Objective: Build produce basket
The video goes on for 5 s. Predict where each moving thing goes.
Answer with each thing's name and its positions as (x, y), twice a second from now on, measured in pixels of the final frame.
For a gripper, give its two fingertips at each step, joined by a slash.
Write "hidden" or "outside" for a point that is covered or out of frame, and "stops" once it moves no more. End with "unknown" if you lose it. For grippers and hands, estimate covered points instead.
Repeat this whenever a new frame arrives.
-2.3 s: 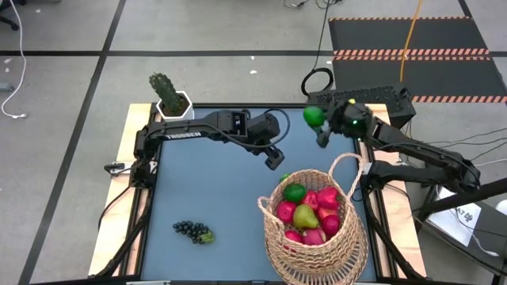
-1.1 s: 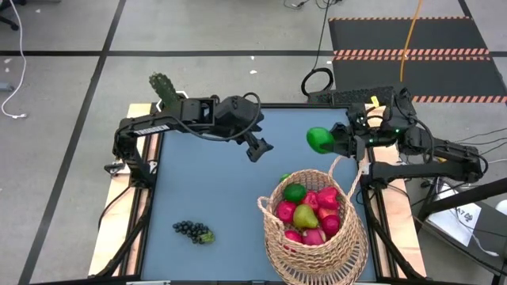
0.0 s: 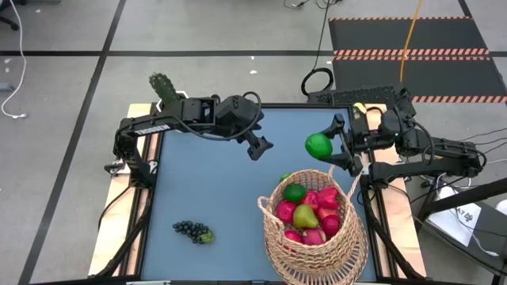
green lime: (318, 146) (318, 145) (318, 145) (318, 145) (318, 145) (318, 148) (314, 164) (315, 175) (318, 184) (321, 194) (324, 201)
robot's right gripper: (318, 157)/(312, 138) (317, 157)/(313, 135) (316, 157)/(313, 134) (316, 157)/(313, 134) (317, 157)/(313, 135) (317, 159)/(311, 139) (316, 175)/(310, 156) (316, 187)/(316, 170) (326, 202)/(329, 186) (325, 206)/(326, 189) (330, 210)/(329, 192)

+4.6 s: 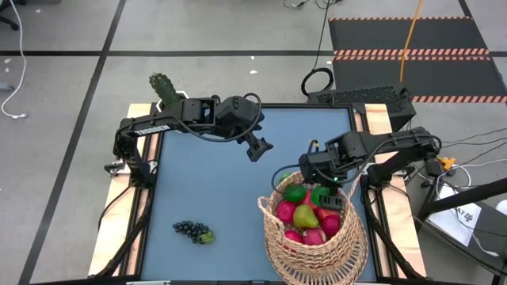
green lime: (322, 196) (325, 202) (323, 211) stops
robot's left gripper: (261, 128)/(272, 146) (261, 128)/(272, 146) (256, 126)/(268, 144) (260, 128)/(270, 146) (272, 142)/(272, 161) (274, 149)/(272, 169) (280, 163)/(278, 182) (282, 169)/(279, 188) (285, 172)/(283, 191) (285, 174)/(284, 189) (285, 175)/(285, 185)
robot's right gripper: (325, 206)/(326, 189) (330, 211)/(329, 192) (330, 210)/(330, 189) (322, 187)/(322, 168) (323, 161)/(325, 140) (318, 145)/(322, 123) stops

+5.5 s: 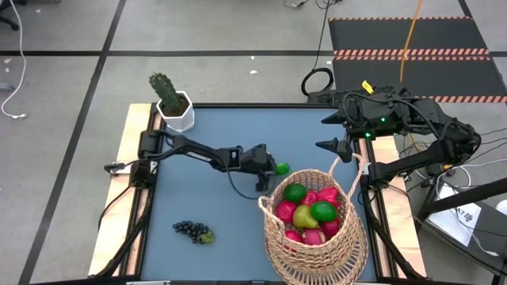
green lime: (281, 169) (275, 169) (269, 170) (268, 169) (267, 161) (253, 148) (232, 131) (212, 116) stops
robot's left gripper: (277, 166)/(277, 175) (262, 168)/(263, 177) (261, 165)/(263, 180) (265, 163)/(268, 179) (269, 161)/(271, 171) (263, 135)/(267, 147) (242, 114)/(245, 127) (218, 108)/(217, 122) (218, 107)/(218, 124) stops
robot's right gripper: (316, 144)/(322, 123) (317, 145)/(323, 124) (317, 145)/(323, 124) (317, 145)/(322, 124) (317, 145)/(322, 123) (310, 144)/(316, 123) (299, 137)/(305, 115) stops

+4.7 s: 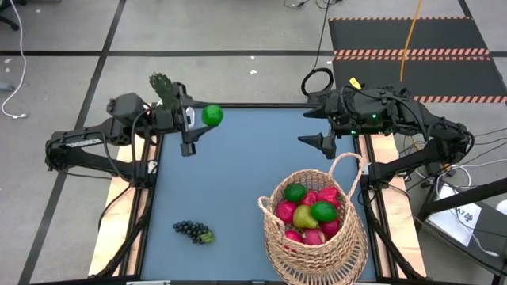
green lime: (212, 115) (212, 113) (212, 112) (212, 112) (212, 112) (212, 112) (212, 112) (212, 112) (212, 112) (221, 116) (250, 126)
robot's left gripper: (216, 105)/(219, 124) (215, 103)/(220, 122) (215, 101)/(220, 119) (215, 101)/(220, 120) (217, 102)/(218, 119) (218, 104)/(217, 117) (219, 107)/(216, 114) (219, 107)/(216, 115) (219, 107)/(216, 115) (219, 106)/(216, 118) (257, 117)/(255, 132)
robot's right gripper: (298, 138)/(304, 116) (298, 138)/(304, 116) (298, 138)/(304, 116) (298, 138)/(304, 116) (298, 138)/(304, 116) (298, 138)/(304, 116) (298, 138)/(304, 116) (298, 138)/(304, 116) (298, 138)/(304, 116) (298, 138)/(304, 116) (311, 137)/(315, 116)

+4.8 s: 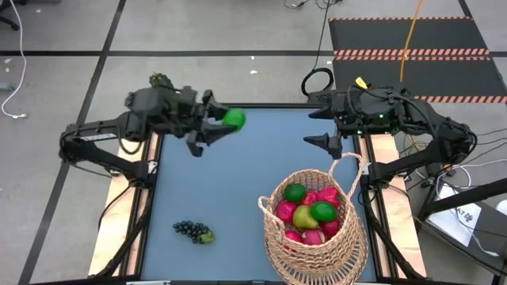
green lime: (234, 120) (274, 135) (297, 164) (304, 186) (300, 197) (298, 207) (295, 217) (292, 226) stops
robot's left gripper: (240, 113)/(238, 127) (280, 127)/(279, 143) (310, 156)/(311, 170) (302, 183)/(304, 198) (303, 197)/(303, 211) (300, 199)/(301, 212) (301, 197)/(302, 218) (299, 169)/(303, 187) (252, 164)/(257, 179) (227, 196)/(232, 206) (205, 236)/(210, 239)
robot's right gripper: (304, 138)/(309, 117) (325, 137)/(328, 113) (339, 136)/(340, 113) (344, 142)/(342, 117) (344, 143)/(342, 117) (344, 143)/(342, 118) (344, 143)/(342, 118) (344, 143)/(342, 117) (343, 141)/(342, 116) (334, 138)/(336, 114) (324, 131)/(327, 111)

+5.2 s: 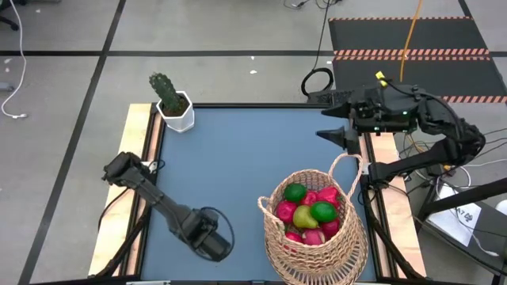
robot's left gripper: (197, 243)/(202, 246) (192, 240)/(198, 245) (195, 237)/(202, 242) (197, 237)/(202, 242) (197, 234)/(203, 238) (199, 238)/(204, 242) (202, 233)/(207, 236) (204, 231)/(209, 235) (207, 227)/(213, 232) stops

